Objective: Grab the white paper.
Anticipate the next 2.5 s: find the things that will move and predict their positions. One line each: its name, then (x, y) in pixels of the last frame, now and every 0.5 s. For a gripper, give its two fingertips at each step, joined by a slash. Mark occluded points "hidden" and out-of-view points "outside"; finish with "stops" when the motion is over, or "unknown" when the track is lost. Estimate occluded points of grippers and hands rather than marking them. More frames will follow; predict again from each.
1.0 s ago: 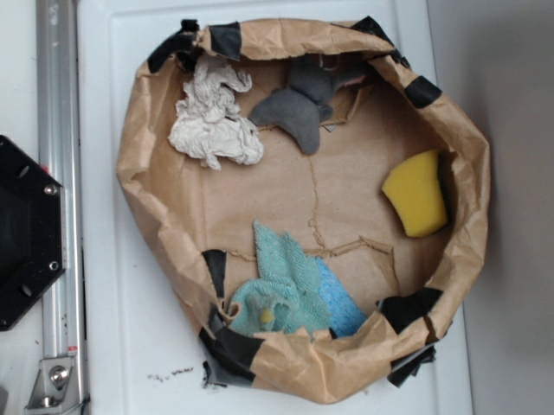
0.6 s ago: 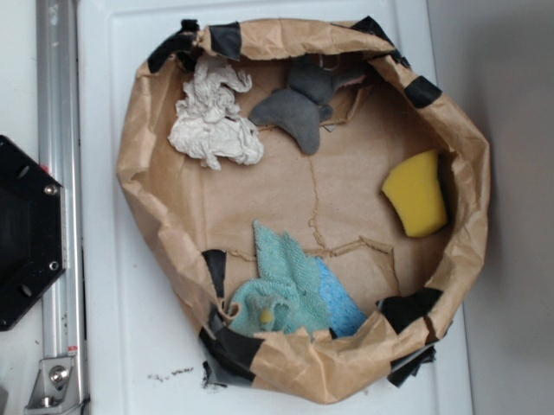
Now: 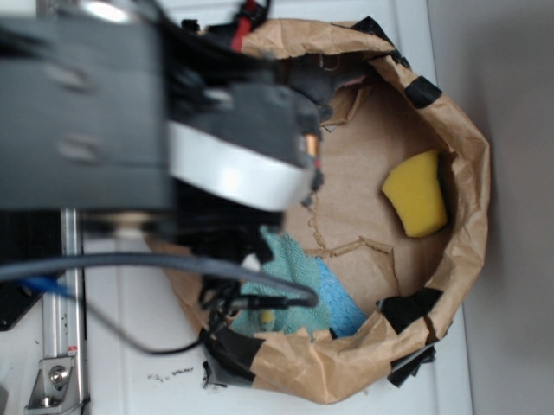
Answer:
robot's right gripper: (231, 123)/(234, 238) (248, 109)/(244, 201) (241, 106)/(236, 192) (222, 84)/(217, 156) (244, 105)/(246, 150) (293, 143)/(294, 174)

